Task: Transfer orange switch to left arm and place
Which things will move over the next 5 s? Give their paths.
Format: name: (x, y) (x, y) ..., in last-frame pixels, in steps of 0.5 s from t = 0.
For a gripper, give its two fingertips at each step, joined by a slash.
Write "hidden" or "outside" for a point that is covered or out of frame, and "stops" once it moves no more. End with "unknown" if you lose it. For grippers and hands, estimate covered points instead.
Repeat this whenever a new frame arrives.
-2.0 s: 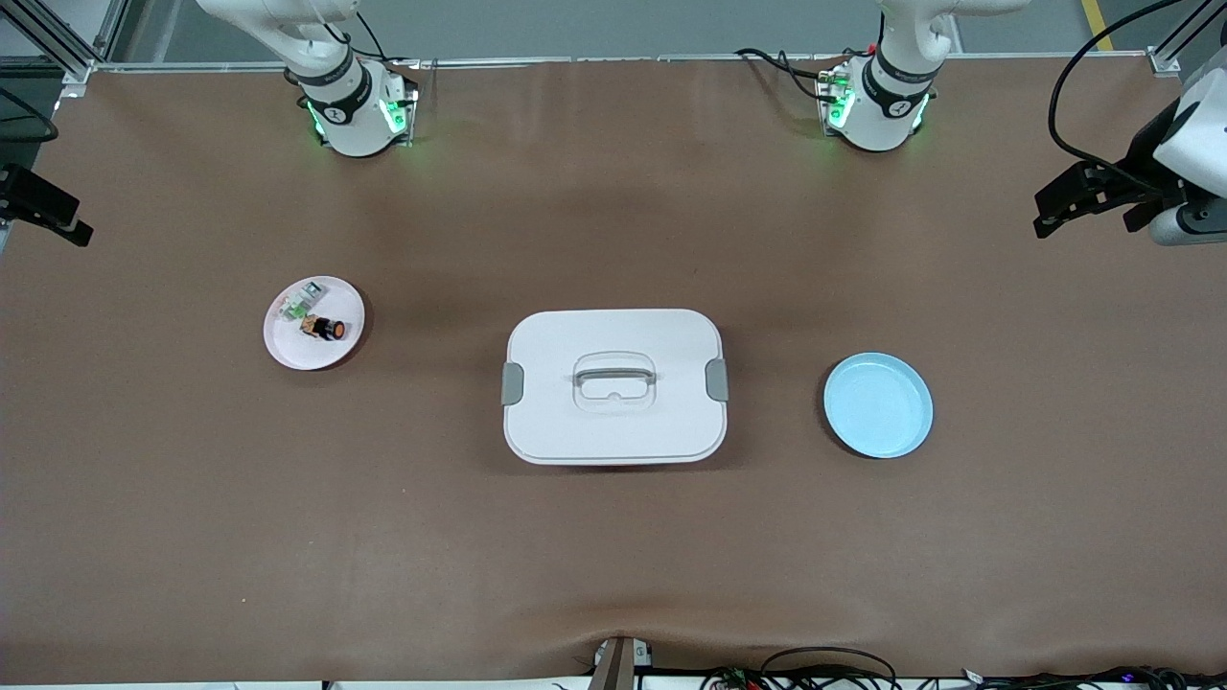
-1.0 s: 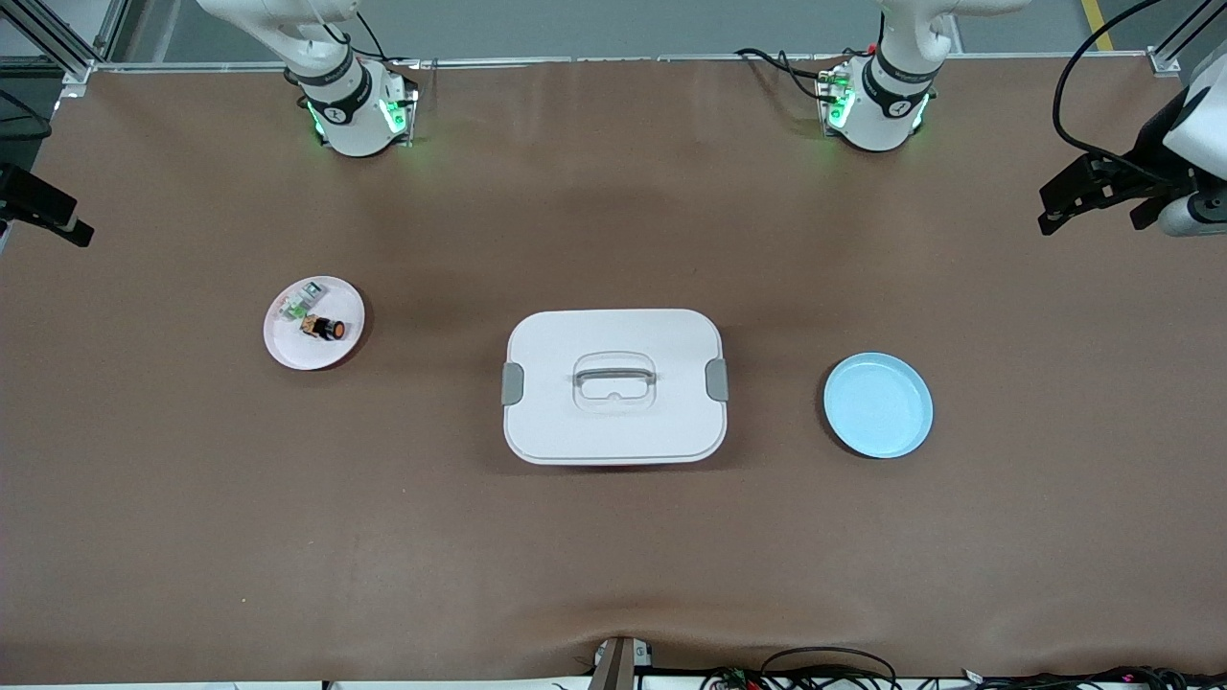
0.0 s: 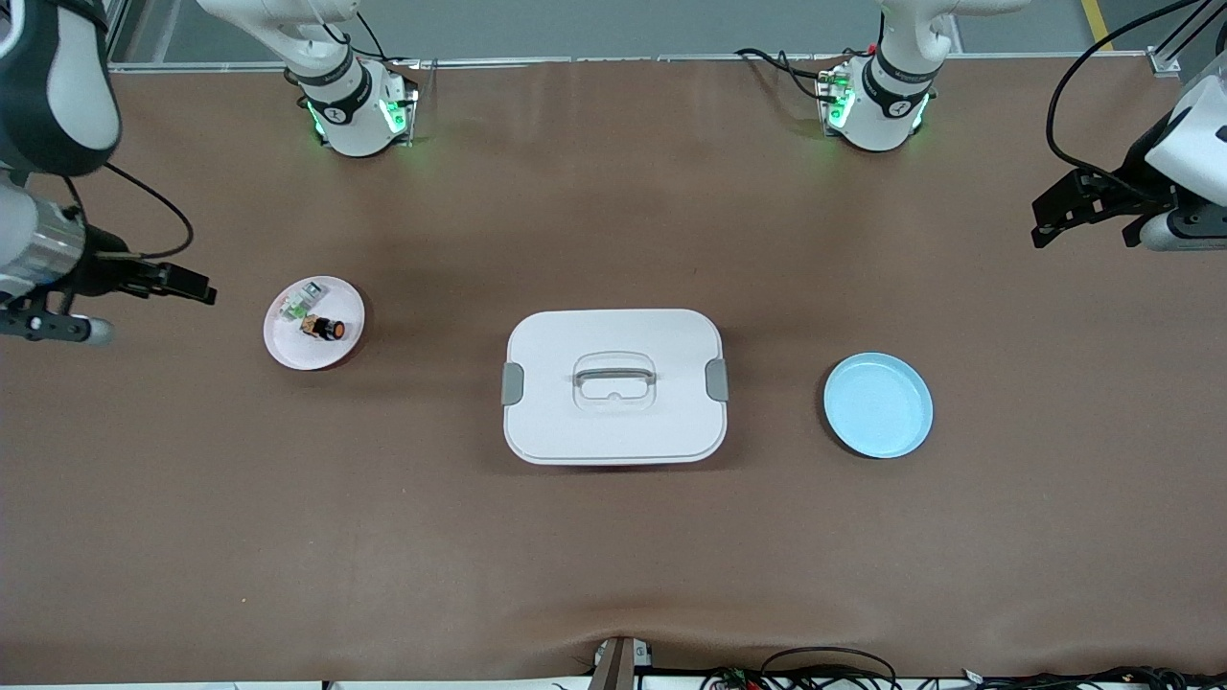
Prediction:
orange and black switch: (324, 328) (324, 328) (324, 328) (324, 328) (324, 328) (324, 328) (324, 328) (328, 324) (336, 318) (363, 309) (448, 293)
robot's left gripper: (1039, 241)/(1122, 240) (1041, 246)/(1124, 245) (1038, 249)/(1121, 248) (1034, 251)/(1116, 250) (1032, 252)/(1114, 251) (1030, 253)/(1112, 252) (1028, 254)/(1109, 253) (1027, 256)/(1108, 255) (1028, 255)/(1110, 255) (1025, 259)/(1106, 259) (1019, 262)/(1099, 263)
robot's right gripper: (150, 291)/(210, 297) (203, 313)/(254, 321) (259, 324)/(304, 333) (278, 327)/(320, 337) (291, 323)/(333, 333) (294, 320)/(336, 330) (304, 322)/(336, 329) (312, 314)/(343, 323) (307, 300)/(336, 320) (352, 294)/(376, 324) (446, 275)/(466, 313)

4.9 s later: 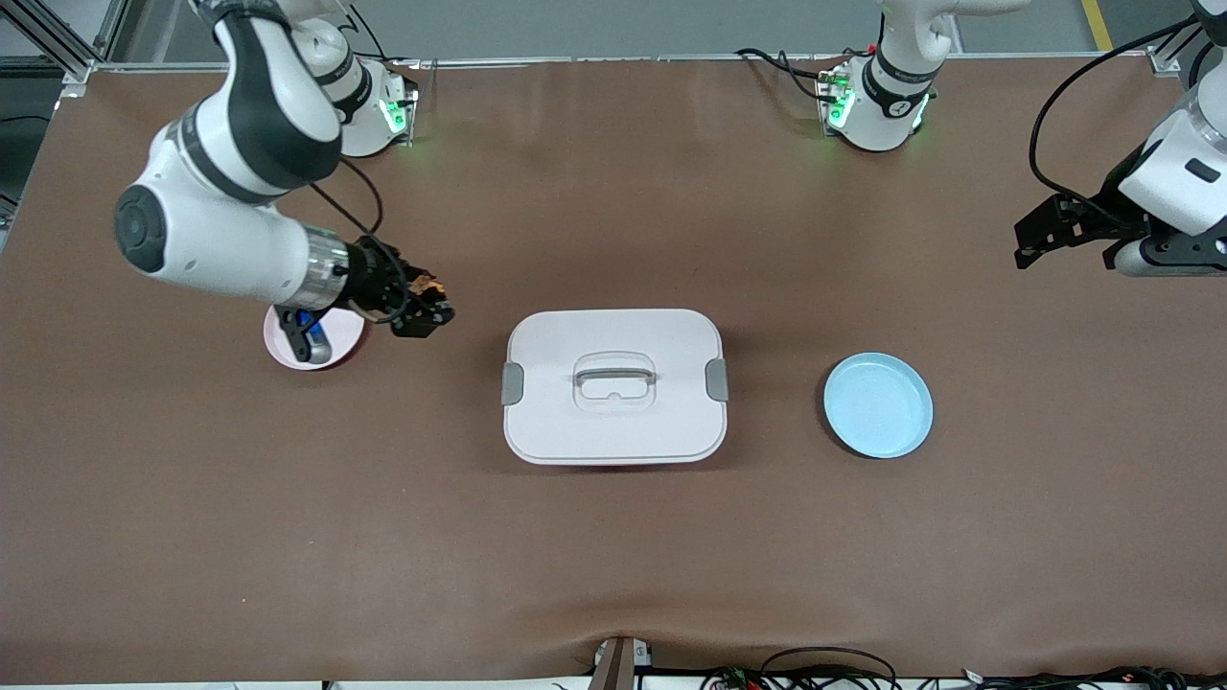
orange and black switch: (429, 295) (513, 284) (570, 280) (626, 276) (670, 269) (695, 281) (700, 284) (705, 286) (710, 291) (724, 311) (775, 321)
robot's left gripper: (1022, 262)/(1102, 262) (984, 244)/(1056, 253) (892, 204)/(956, 224) (794, 226)/(856, 251) (735, 279)/(786, 299) (706, 272)/(751, 291) (701, 282)/(741, 297) (703, 289)/(725, 298) (705, 290)/(725, 298) (713, 292)/(733, 300) (761, 293)/(782, 300)
robot's right gripper: (425, 280)/(446, 316) (518, 272)/(532, 317) (599, 292)/(605, 341) (651, 282)/(653, 332) (680, 260)/(682, 311) (702, 276)/(702, 327) (716, 276)/(713, 328) (723, 281)/(718, 334) (723, 282)/(717, 335) (727, 281)/(719, 339) (719, 274)/(708, 347)

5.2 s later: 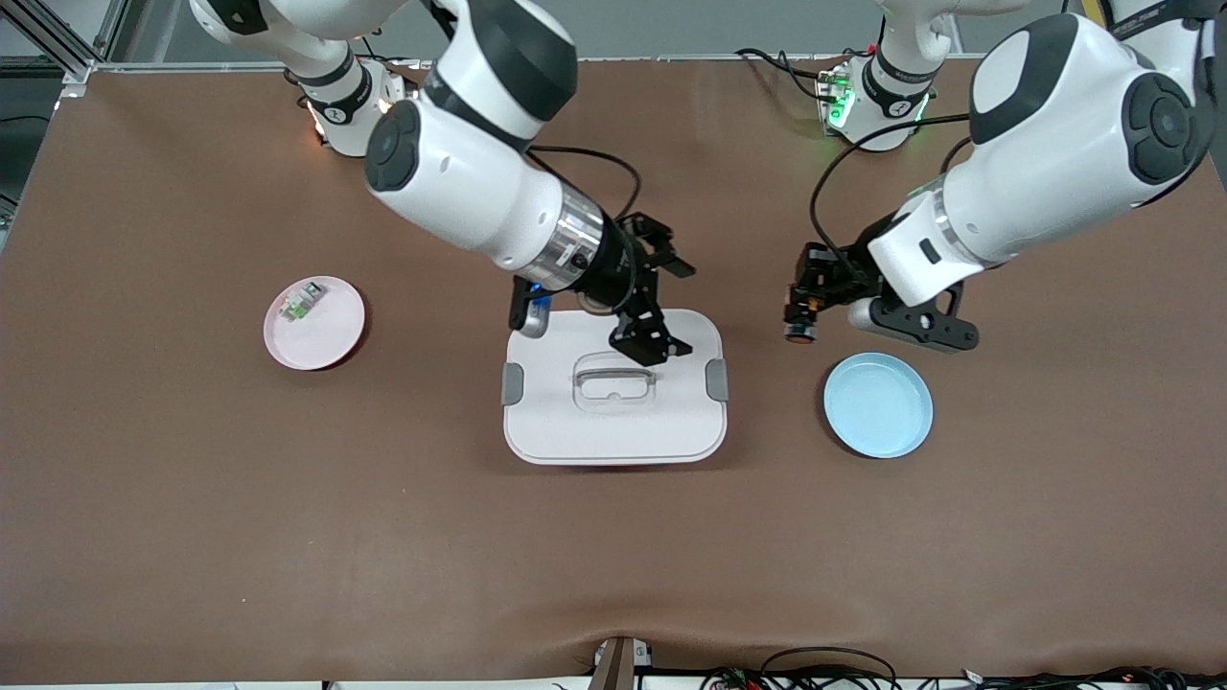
orange and black switch: (800, 322) (867, 338) (912, 351) (932, 365) (913, 375) (882, 384) (879, 393) (882, 402) stops
robot's left gripper: (792, 296)/(814, 302) (868, 313)/(893, 319) (906, 322)/(930, 331) (953, 344)/(972, 359) (921, 358)/(934, 376) (891, 370)/(896, 389) (897, 385)/(899, 403) (893, 390)/(897, 412) (903, 389)/(920, 439) (935, 397)/(981, 443) (947, 389)/(1017, 410)
robot's right gripper: (692, 277)/(689, 349) (550, 290)/(585, 346) (372, 301)/(430, 332) (202, 303)/(274, 312) (130, 299)/(206, 304) (101, 281)/(178, 290) (75, 265)/(156, 273) (72, 271)/(153, 278) (53, 267)/(129, 277) (63, 251)/(138, 260) (77, 256)/(151, 267)

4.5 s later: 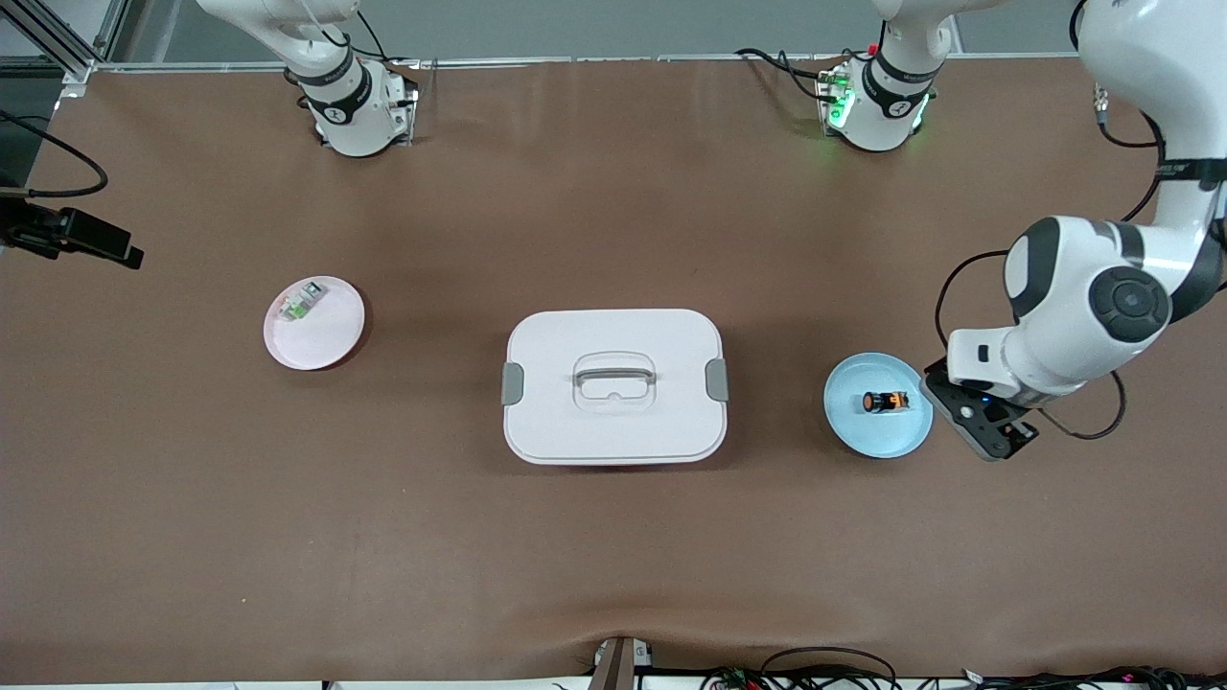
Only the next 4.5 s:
robot's left gripper: (933, 396)/(976, 444) (944, 390)/(1013, 414) (982, 350)/(1058, 351) (1044, 328)/(1127, 322) (1072, 283)/(1154, 274) (1066, 254)/(1149, 247) (1063, 251)/(1146, 244) stops

